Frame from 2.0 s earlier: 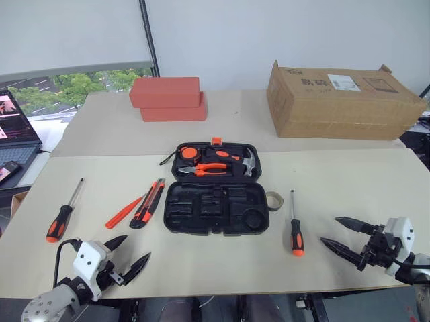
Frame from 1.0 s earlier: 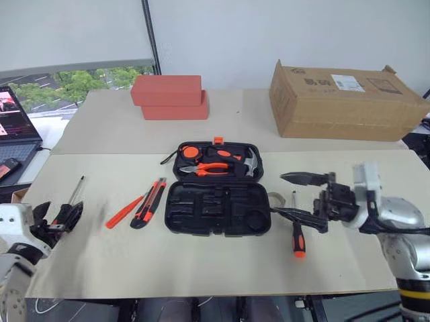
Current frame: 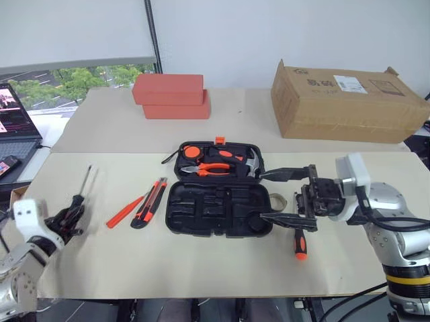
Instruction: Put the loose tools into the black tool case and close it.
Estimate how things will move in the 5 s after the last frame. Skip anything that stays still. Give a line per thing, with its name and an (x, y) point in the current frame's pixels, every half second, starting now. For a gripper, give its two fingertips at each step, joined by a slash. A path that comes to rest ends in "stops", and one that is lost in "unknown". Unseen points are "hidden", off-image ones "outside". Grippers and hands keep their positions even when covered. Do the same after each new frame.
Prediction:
black and orange screwdriver: (75, 200) (195, 166) (212, 190) (212, 190) (212, 190) (212, 190) (210, 191) stops
black and orange screwdriver: (298, 227) (298, 227) (298, 227) (298, 227) (298, 227) (298, 227) (297, 226) (296, 226) (296, 225) (300, 167) (228, 192)
left gripper: (72, 205)/(83, 205) (189, 166)/(192, 173) (200, 186)/(200, 193) (199, 184)/(198, 194) (211, 171)/(213, 184) (213, 183)/(214, 187) (220, 170)/(221, 175) (214, 168)/(215, 192) (208, 184)/(199, 219) (198, 172)/(199, 205) (167, 182)/(175, 215)
right gripper: (259, 176)/(260, 215) (284, 176)/(278, 210) (305, 181)/(293, 212) (309, 179)/(296, 211) (306, 177)/(293, 208) (307, 185)/(291, 212) (314, 200)/(293, 220) (313, 214)/(295, 226) (306, 228)/(297, 234) (310, 176)/(304, 182) (245, 189)/(244, 196)

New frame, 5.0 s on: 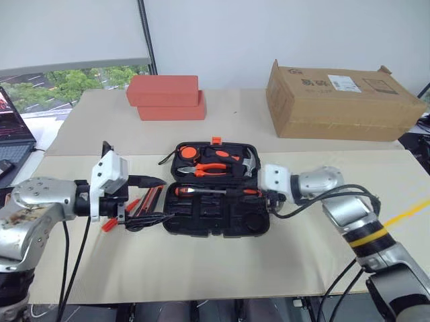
black and orange screwdriver: (228, 192) (224, 199) stops
left gripper: (167, 182)/(175, 215) (159, 184)/(168, 217) (163, 180)/(173, 213) (163, 181)/(174, 213) (135, 187)/(151, 212) (110, 199)/(131, 213) (107, 205)/(129, 219) (120, 207)/(124, 212) (126, 185)/(128, 188) (116, 195)/(128, 208) (117, 209)/(122, 215)
right gripper: (245, 189)/(244, 196) (233, 180)/(236, 203) (216, 161)/(215, 184) (222, 197)/(221, 201) (222, 179)/(221, 193) (228, 170)/(224, 199) (226, 171)/(224, 199) (226, 164)/(222, 195) (231, 158)/(227, 189) (232, 159)/(228, 191) (230, 161)/(226, 193)

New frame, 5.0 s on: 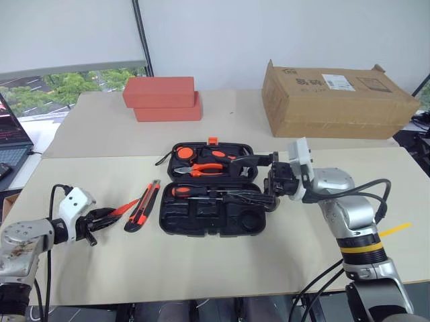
orange voltage tester pen: (122, 211) (149, 193) (194, 190) (192, 195) (190, 200) stops
left gripper: (117, 209)/(122, 215) (144, 193)/(147, 199) (185, 188)/(187, 197) (184, 192)/(185, 201) (183, 195)/(184, 204) (183, 197)/(183, 207) (183, 194)/(181, 209) (193, 176)/(190, 198) (200, 197)/(199, 201) (198, 198)/(196, 202) (187, 194)/(187, 197)
right gripper: (230, 161)/(226, 193) (239, 163)/(234, 194) (252, 169)/(246, 198) (256, 170)/(249, 199) (260, 171)/(252, 201) (261, 171)/(253, 200) (261, 170)/(253, 200) (260, 170)/(252, 199) (258, 172)/(250, 202) (257, 170)/(250, 200) (255, 170)/(248, 201)

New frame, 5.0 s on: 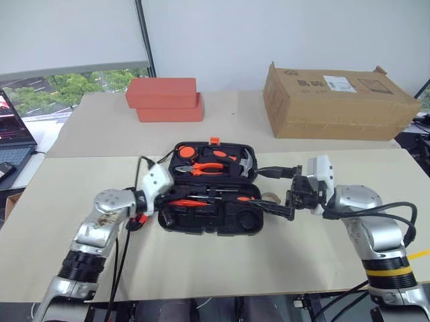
orange and black utility knife: (144, 207) (146, 205) (148, 205) (147, 203) (177, 180) (192, 198) (198, 210) (203, 221) stops
left gripper: (187, 194)/(187, 197) (139, 185)/(161, 202) (138, 209)/(161, 223) (140, 207)/(150, 214) (165, 180)/(168, 197) (178, 194)/(179, 211) (183, 203)/(182, 221) (187, 210)/(185, 229) (210, 192)/(205, 206) (216, 210)/(215, 213) (213, 215)/(211, 218)
right gripper: (255, 170)/(248, 201) (243, 168)/(239, 199) (243, 168)/(239, 199) (243, 168)/(239, 199) (245, 165)/(241, 197) (253, 171)/(249, 203) (260, 179)/(255, 210) (265, 184)/(259, 216) stops

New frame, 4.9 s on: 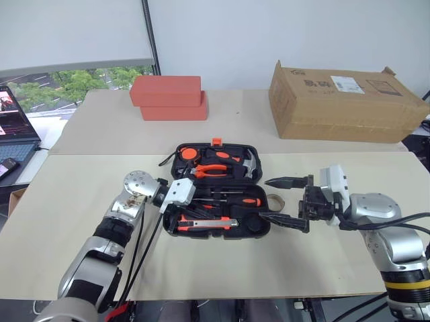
roll of black tape: (274, 203) (274, 203) (274, 203) (274, 203) (274, 203) (274, 203) (279, 202) (263, 204) (257, 210) (255, 218) (254, 222)
left gripper: (215, 215)/(213, 219) (207, 213)/(205, 217) (216, 207)/(214, 211) (206, 194)/(202, 207) (197, 186)/(195, 218) (203, 177)/(204, 216) (207, 179)/(208, 217) (208, 182)/(207, 222) (198, 179)/(199, 213) (187, 173)/(190, 200) (165, 158)/(179, 171)
right gripper: (264, 182)/(259, 214) (264, 182)/(259, 214) (271, 185)/(264, 214) (278, 197)/(273, 223) (276, 203)/(273, 213) (272, 199)/(270, 212) (274, 198)/(272, 210) (266, 202)/(262, 213) (262, 189)/(256, 203) (261, 172)/(253, 189) (268, 153)/(253, 161)

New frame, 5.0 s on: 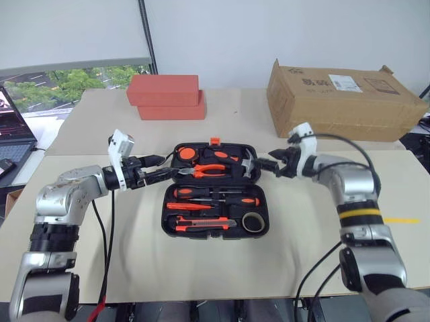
black and orange screwdriver: (209, 192) (203, 193) (201, 193) (200, 193) (201, 194) (201, 194) (201, 194) (201, 194) (204, 193) (207, 188) (209, 182)
black and orange screwdriver: (226, 201) (220, 201) (218, 201) (218, 201) (219, 201) (220, 201) (220, 201) (220, 201) (223, 198) (224, 193) (224, 188)
orange voltage tester pen: (192, 206) (187, 207) (185, 208) (184, 208) (186, 210) (186, 210) (187, 211) (187, 211) (191, 208) (193, 202) (194, 196)
orange and black utility knife: (202, 223) (198, 225) (195, 225) (195, 225) (197, 226) (199, 227) (200, 227) (200, 227) (204, 224) (205, 217) (205, 211)
roll of black tape: (254, 222) (249, 221) (247, 221) (247, 221) (249, 220) (250, 220) (251, 219) (251, 219) (255, 215) (255, 210) (255, 206)
black tool case: (216, 191) (211, 191) (209, 191) (208, 191) (209, 192) (209, 192) (210, 192) (210, 192) (214, 188) (215, 179) (217, 172)
left gripper: (165, 158)/(179, 171) (171, 156)/(169, 160) (170, 156)/(168, 160) (171, 157)/(170, 161) (173, 157)/(171, 161) (169, 163)/(168, 167) (163, 162)/(162, 166) (166, 165)/(166, 169) (166, 163)/(166, 167) (166, 156)/(166, 160) (165, 152)/(166, 156)
right gripper: (268, 153)/(253, 161) (251, 156)/(250, 160) (249, 157)/(250, 161) (248, 160)/(248, 164) (247, 162)/(247, 165) (247, 162)/(247, 165) (247, 161)/(247, 164) (246, 161)/(246, 164) (249, 157)/(249, 160) (257, 152)/(256, 156) (265, 151)/(263, 155)

